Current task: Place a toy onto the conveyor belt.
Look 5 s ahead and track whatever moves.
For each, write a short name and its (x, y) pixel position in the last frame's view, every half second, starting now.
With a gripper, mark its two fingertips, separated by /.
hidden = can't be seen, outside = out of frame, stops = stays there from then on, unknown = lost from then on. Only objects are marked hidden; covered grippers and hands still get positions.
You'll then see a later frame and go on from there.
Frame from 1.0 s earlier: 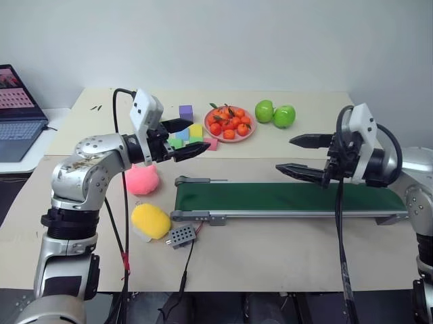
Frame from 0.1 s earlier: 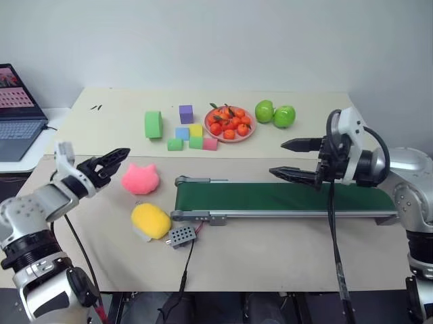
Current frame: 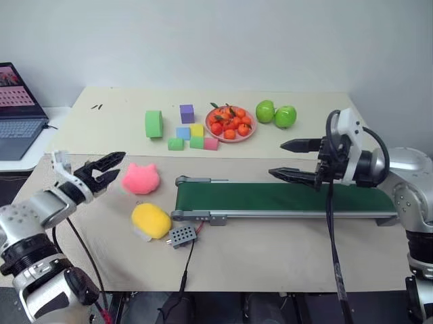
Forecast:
yellow plush toy: (150, 221) (150, 221) (150, 221) (155, 218) (146, 213) (114, 138) (186, 131) (207, 172) (226, 182) (246, 192) (285, 192)
left gripper: (126, 153)/(120, 169) (114, 182)/(118, 203) (133, 209)/(137, 230) (152, 200)/(152, 226) (145, 206)/(143, 220) (116, 134)/(119, 157) (189, 133)/(177, 164) (205, 167)/(195, 186) (206, 169)/(200, 195) (207, 170)/(206, 204) (198, 145)/(208, 171)
right gripper: (280, 146)/(268, 171) (282, 151)/(271, 175) (283, 153)/(272, 178) (292, 151)/(279, 177) (294, 151)/(281, 177) (281, 148)/(270, 174) (282, 150)/(270, 175) (286, 151)/(273, 176) (291, 151)/(278, 176) (296, 151)/(282, 176) (300, 140)/(288, 169)

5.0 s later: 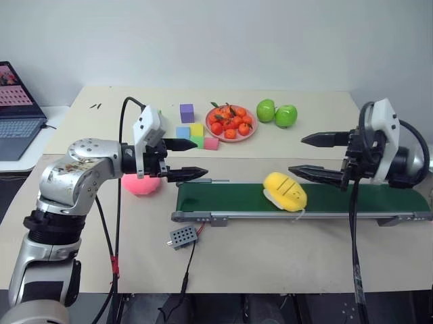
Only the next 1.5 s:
yellow plush toy: (285, 192) (326, 192) (365, 192) (396, 192)
left gripper: (198, 145)/(208, 171) (198, 133)/(211, 158) (207, 124)/(222, 150) (210, 122)/(225, 148)
right gripper: (300, 140)/(288, 169) (298, 134)/(285, 161) stops

